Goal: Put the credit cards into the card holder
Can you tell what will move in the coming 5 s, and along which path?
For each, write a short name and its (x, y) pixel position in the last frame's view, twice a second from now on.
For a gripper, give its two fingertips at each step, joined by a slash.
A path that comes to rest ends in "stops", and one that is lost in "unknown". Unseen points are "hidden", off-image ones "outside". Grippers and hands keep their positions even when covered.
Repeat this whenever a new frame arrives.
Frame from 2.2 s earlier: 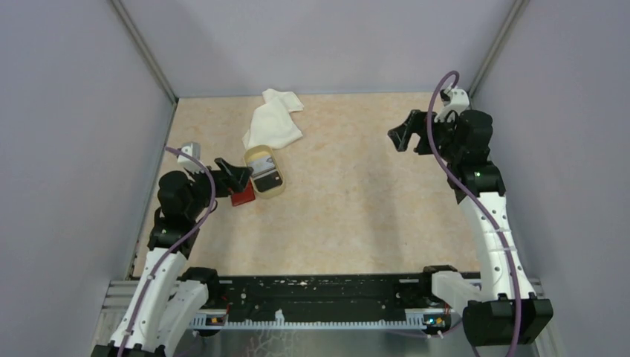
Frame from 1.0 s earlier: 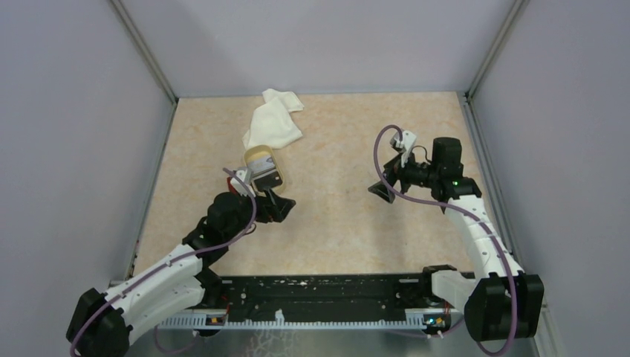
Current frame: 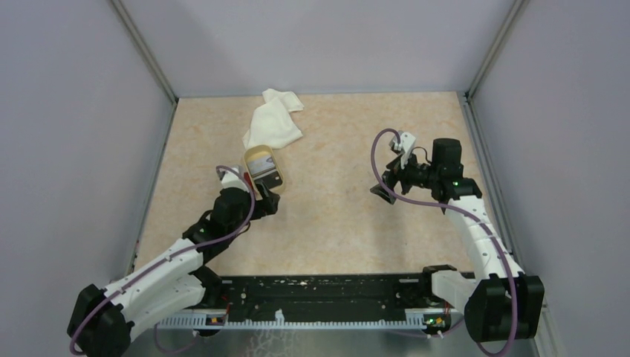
red card holder: (241, 187) hidden hidden (242, 191) (242, 191) (242, 190) (241, 188) (251, 192) (276, 211) (309, 226) (325, 221)
beige oval tray with credit cards: (265, 171) (265, 171) (266, 171) (271, 169) (279, 168) stops
robot's left gripper: (255, 201)/(277, 196) (241, 190)/(258, 184) (245, 176)/(256, 171) (257, 179)/(263, 176) (264, 176)/(275, 171) (224, 206)/(243, 192) (230, 201)/(242, 190) (243, 197)/(243, 197) (266, 222)/(266, 222) (297, 234)/(297, 234) (320, 224)/(320, 224)
robot's right gripper: (371, 189)/(386, 167) (370, 189)/(385, 167) (369, 191)/(384, 169) (368, 192)/(383, 170) (368, 192)/(383, 169) (368, 192)/(382, 169) (368, 192)/(382, 170) (368, 193)/(381, 170) (358, 212)/(364, 185) (350, 234)/(347, 204) (336, 225)/(335, 213)

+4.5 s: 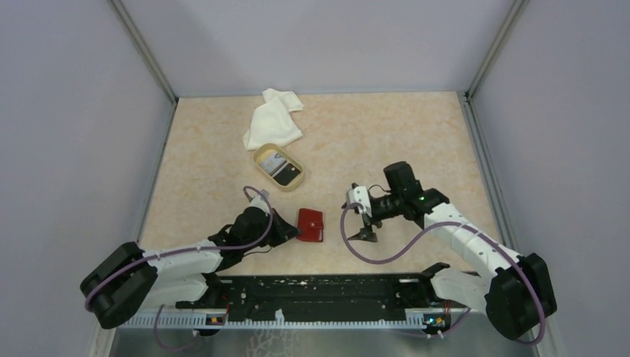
red card holder: (310, 225) (326, 221) (334, 222) (334, 223) (332, 224) (336, 221) (335, 220) (331, 221) (334, 221) (340, 220) (345, 219)
robot's left gripper: (300, 231)/(300, 231) (320, 225)/(320, 225) (327, 229)/(327, 229) (326, 229)/(326, 229) (323, 231)/(323, 231) (314, 233)/(328, 229) (309, 234)/(327, 233) (314, 232)/(329, 231) (319, 232)/(319, 232) (322, 230)/(322, 230) (329, 228)/(329, 228)
robot's right gripper: (347, 238)/(343, 208) (336, 224)/(336, 214) (338, 231)/(338, 218) (336, 230)/(336, 219) (334, 223)/(334, 222) (340, 209)/(340, 208) (337, 210)/(337, 210) (338, 209)/(338, 209) (347, 204)/(347, 203) (356, 205)/(361, 195) (343, 216)/(348, 196)

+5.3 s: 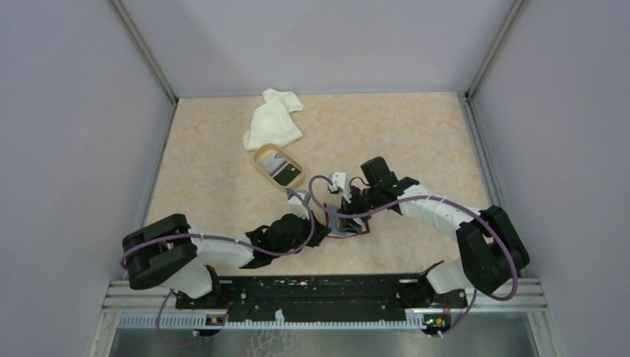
robot's right gripper: (339, 230)/(342, 210) (334, 231)/(338, 207) (334, 230)/(339, 208) (338, 220)/(344, 200) (344, 210)/(354, 186) (337, 221)/(339, 200) (332, 237)/(335, 216) (332, 234)/(336, 214) (334, 226)/(339, 208) (341, 220)/(347, 201) (349, 213)/(358, 195)

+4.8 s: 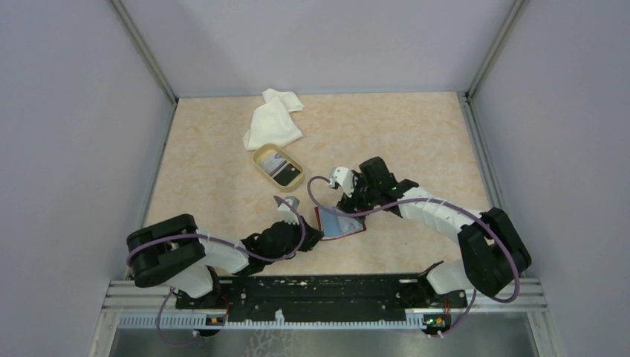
beige oval tray with credit cards: (279, 168) (279, 168) (279, 168) (279, 168) (279, 168) (279, 168) (279, 168) (279, 168) (284, 171) (290, 176) (291, 178)
robot's left gripper: (323, 233)/(323, 233) (324, 234)/(324, 234) (317, 232)/(324, 232) (300, 220)/(317, 225) (282, 184)/(303, 187) (273, 163)/(281, 161) (275, 164)/(289, 166) (283, 173)/(291, 174) (299, 191)/(306, 191) (311, 185)/(319, 186) (311, 175)/(316, 175)
robot's right gripper: (348, 214)/(356, 195) (345, 217)/(351, 203) (349, 216)/(352, 210) (347, 208)/(353, 193) (334, 198)/(338, 174) (339, 195)/(348, 173) stops

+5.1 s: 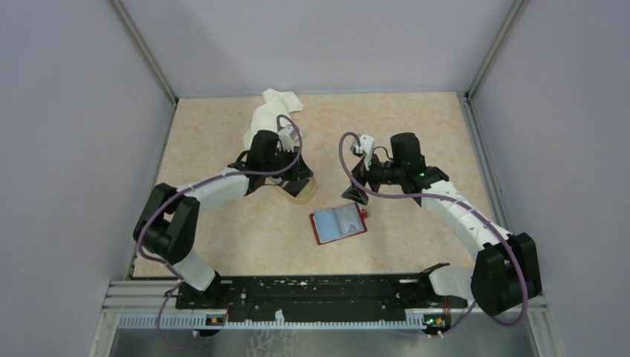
beige oval tray with credit cards: (291, 178) (292, 180) (301, 181) (306, 180) (310, 178) stops
robot's left gripper: (310, 174)/(312, 174) (304, 188)/(304, 188) (323, 184)/(323, 184) (328, 168)/(332, 168) (304, 170)/(317, 174) (297, 168)/(313, 172) (301, 172)/(318, 177) (306, 171)/(323, 177) (296, 170)/(317, 178) (287, 177)/(311, 185) (280, 187)/(302, 197)
robot's right gripper: (343, 194)/(352, 172) (342, 194)/(352, 172) (343, 193)/(352, 172) (344, 191)/(354, 171) (343, 190)/(353, 170) (342, 191)/(352, 172) (344, 190)/(354, 171) (344, 189)/(355, 170) (349, 183)/(360, 164) (354, 181)/(365, 162) (355, 182)/(366, 163)

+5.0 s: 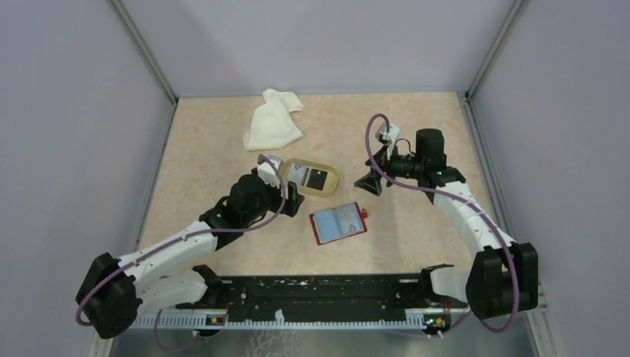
beige oval tray with credit cards: (311, 178) (311, 178) (311, 178) (312, 182) (316, 193) (322, 198) (324, 193) stops
robot's left gripper: (280, 187)/(303, 196) (285, 171)/(303, 176) (276, 166)/(287, 168) (280, 171)/(280, 171) (284, 184)/(284, 184) (284, 199)/(284, 199) (293, 198)/(293, 198) (298, 200)/(298, 200) stops
robot's right gripper: (355, 182)/(366, 163) (348, 178)/(358, 167) (345, 179)/(355, 169) (342, 181)/(351, 171) (329, 184)/(338, 178) (321, 192)/(336, 188) (322, 186)/(342, 183) (324, 191)/(345, 187) (320, 196)/(340, 192) (314, 191)/(331, 188) (318, 190)/(327, 188)

